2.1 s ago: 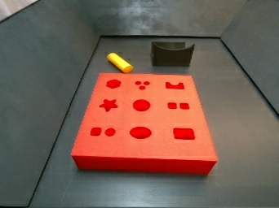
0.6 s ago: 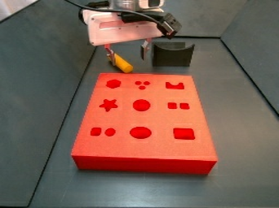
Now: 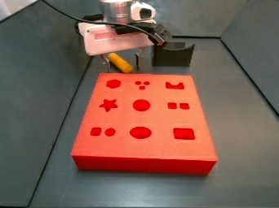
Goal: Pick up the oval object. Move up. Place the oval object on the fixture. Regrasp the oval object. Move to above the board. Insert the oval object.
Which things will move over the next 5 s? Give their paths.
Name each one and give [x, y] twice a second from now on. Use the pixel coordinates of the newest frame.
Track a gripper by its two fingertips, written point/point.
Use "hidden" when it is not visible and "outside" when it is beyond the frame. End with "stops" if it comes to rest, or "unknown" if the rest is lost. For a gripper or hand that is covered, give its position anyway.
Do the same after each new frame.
yellow oval peg: [120, 63] [123, 63] [122, 63] [122, 62] [123, 59] [123, 46] [124, 31] [122, 9] [132, 9] [145, 14] [157, 14]
gripper: [137, 67]/[113, 72] [133, 67]/[118, 70] [132, 67]/[121, 70] [130, 69]/[119, 71] [132, 64]/[120, 67] [132, 51]/[120, 53] [132, 35]/[119, 37] [131, 13]/[117, 15] [140, 16]/[125, 17] [154, 21]/[140, 22] [166, 24]/[151, 25]

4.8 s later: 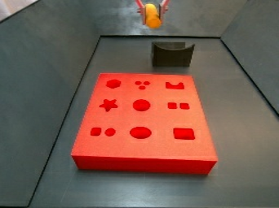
yellow oval peg: [152, 16] [165, 10] [171, 6] [175, 4] [174, 11] [172, 30] [171, 46] [170, 49] stops
gripper: [161, 23]/[147, 24] [175, 15]/[161, 17] [183, 6]/[169, 7] [184, 6]/[171, 6] [184, 10]/[171, 10] [181, 32]/[169, 32] [180, 49]/[169, 48] [187, 49]/[162, 48] [192, 31]/[165, 30] [196, 14]/[167, 11] [200, 2]/outside

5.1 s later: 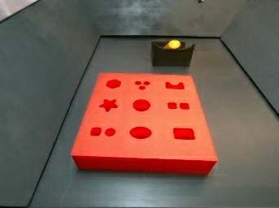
yellow oval peg: [170, 49] [170, 49] [170, 49] [170, 49] [170, 49] [170, 49] [170, 49] [170, 49] [171, 48] [172, 45] [175, 25]
gripper: [200, 2]/outside [199, 2]/outside [197, 1]/outside outside outside outside [187, 19]/[160, 19] [184, 38]/[159, 39] [184, 46]/[159, 47] [177, 46]/[166, 46] [182, 23]/[170, 23]

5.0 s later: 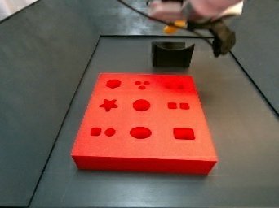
yellow oval peg: [175, 25] [179, 2] hidden hidden hidden [143, 1] [134, 2] [143, 22] [150, 50] [157, 91] [152, 100]
gripper: [182, 23]/[170, 23] [187, 0]/[175, 0] outside outside outside outside outside [156, 8]/[128, 4] [163, 40]/[136, 36] [172, 87]/[147, 85] [165, 98]/[140, 96]

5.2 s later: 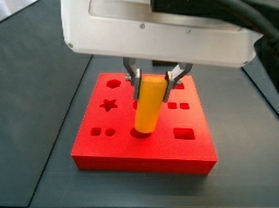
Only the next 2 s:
yellow oval peg: [150, 104] [148, 108] [142, 116] [143, 125] [146, 126]
gripper: [163, 99]/[139, 98] [161, 105]/[137, 103] [156, 108]/[133, 106] [154, 123]/[132, 121] [157, 123]/[136, 122]

